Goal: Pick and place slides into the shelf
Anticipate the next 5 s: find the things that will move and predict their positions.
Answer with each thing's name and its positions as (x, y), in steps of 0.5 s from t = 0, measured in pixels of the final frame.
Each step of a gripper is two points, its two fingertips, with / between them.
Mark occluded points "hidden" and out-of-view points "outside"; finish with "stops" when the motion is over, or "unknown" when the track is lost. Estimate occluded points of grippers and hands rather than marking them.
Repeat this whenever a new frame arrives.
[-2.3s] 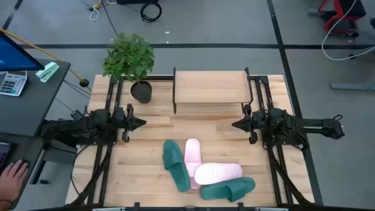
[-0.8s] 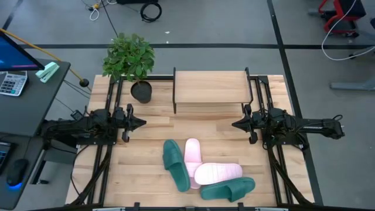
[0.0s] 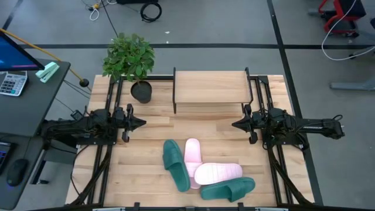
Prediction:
robot's left gripper: (146, 122)/(146, 123) (146, 122)/(146, 123) (146, 122)/(146, 123) (146, 122)/(146, 123) (146, 122)/(146, 123) (145, 121)/(145, 122) (146, 117)/(145, 118) (135, 99)/(134, 101) (149, 91)/(149, 94) (164, 112)/(164, 118) (165, 139)/(165, 145)
robot's right gripper: (232, 125)/(231, 125) (232, 125)/(231, 125) (232, 125)/(231, 125) (232, 125)/(231, 125) (232, 125)/(231, 125) (232, 125)/(232, 124) (232, 120)/(232, 119) (247, 102)/(247, 101) (244, 96)/(244, 95) (232, 110)/(232, 109) (230, 111)/(230, 110)

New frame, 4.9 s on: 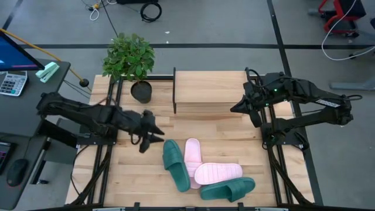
green slide sandal: (176, 165) (176, 165) (176, 165) (177, 166) (178, 167) (179, 169) (178, 171) (182, 143) (186, 119) (190, 107) (189, 90)
robot's left gripper: (165, 136)/(164, 142) (165, 150)/(166, 156) (167, 149)/(168, 157) (170, 151)/(170, 159) (170, 156)/(170, 163) (170, 160)/(170, 160) (168, 164)/(168, 164) (168, 152)/(168, 152) (175, 114)/(175, 115) (177, 106)/(177, 106) (181, 90)/(181, 90)

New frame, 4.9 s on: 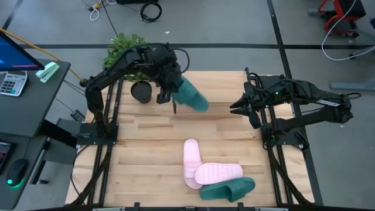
green slide sandal: (188, 93) (195, 79) (209, 67) (207, 55) (206, 68) (208, 78) (221, 81) (225, 83) (230, 84) stops
robot's left gripper: (179, 91)/(179, 91) (185, 77)/(186, 77) (197, 67)/(197, 68) (202, 62)/(202, 62) (207, 71)/(207, 71) (209, 90)/(209, 90) (223, 89)/(223, 89) (225, 92)/(225, 92) (228, 91)/(228, 91) (233, 94)/(233, 94) (231, 92)/(231, 92)
robot's right gripper: (230, 112)/(229, 108) (230, 113)/(230, 109) (234, 112)/(233, 107) (243, 107)/(242, 103) (250, 100)/(250, 96) (253, 102)/(253, 97) stops

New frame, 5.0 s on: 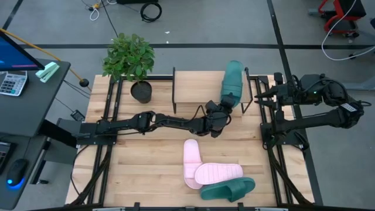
green slide sandal: (231, 85) (238, 89) stops
robot's left gripper: (231, 92)/(231, 92) (235, 96)/(235, 96) (235, 97)/(235, 96) (235, 98)/(235, 98) (234, 98)/(235, 98) (235, 98)/(235, 98) (235, 98)/(235, 98) (234, 97)/(235, 96) (234, 97)/(236, 94) (234, 98)/(237, 93) (237, 97)/(239, 92)

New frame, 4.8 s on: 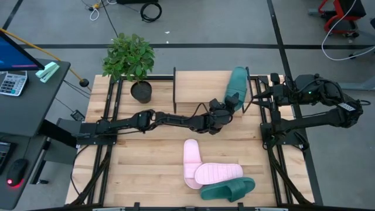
robot's left gripper: (236, 97)/(238, 92) (238, 99)/(241, 93) (240, 100)/(242, 95) (246, 108)/(247, 104) (254, 123)/(258, 122) (237, 168)/(242, 169) (220, 190)/(227, 190) (196, 191)/(203, 193) (195, 187)/(200, 193) (200, 192)/(204, 198) (200, 187)/(206, 196)
robot's right gripper: (250, 103)/(250, 99) (250, 103)/(250, 99) (250, 104)/(250, 100) (250, 104)/(250, 100) (252, 106)/(252, 102) (255, 112)/(254, 107) (258, 118)/(257, 114) (258, 118)/(256, 114) (256, 119)/(255, 115) (254, 119)/(253, 115) (251, 121)/(250, 117)

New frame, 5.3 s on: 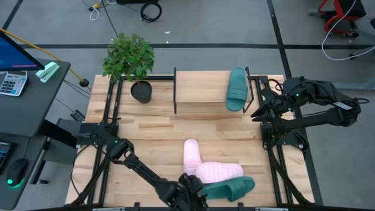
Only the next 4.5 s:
green slide sandal: (227, 189) (227, 189) (226, 190) (221, 167) (216, 143) (211, 120) (205, 119) (202, 110) (203, 94) (202, 90)
robot's left gripper: (201, 184)/(208, 194) (205, 188)/(211, 197) (206, 197)/(208, 200) (196, 181)/(197, 184) (189, 145)/(191, 148) (183, 117)/(184, 120) (178, 115)/(178, 118) (177, 99)/(177, 102) (181, 78)/(181, 81) (183, 80)/(182, 84)
robot's right gripper: (251, 121)/(250, 118) (251, 121)/(250, 118) (251, 121)/(250, 118) (255, 128)/(253, 124) (257, 131)/(255, 127) (255, 128)/(253, 125) (241, 118)/(240, 114) (225, 117)/(223, 108) (226, 84)/(226, 72) (212, 90)/(213, 80)

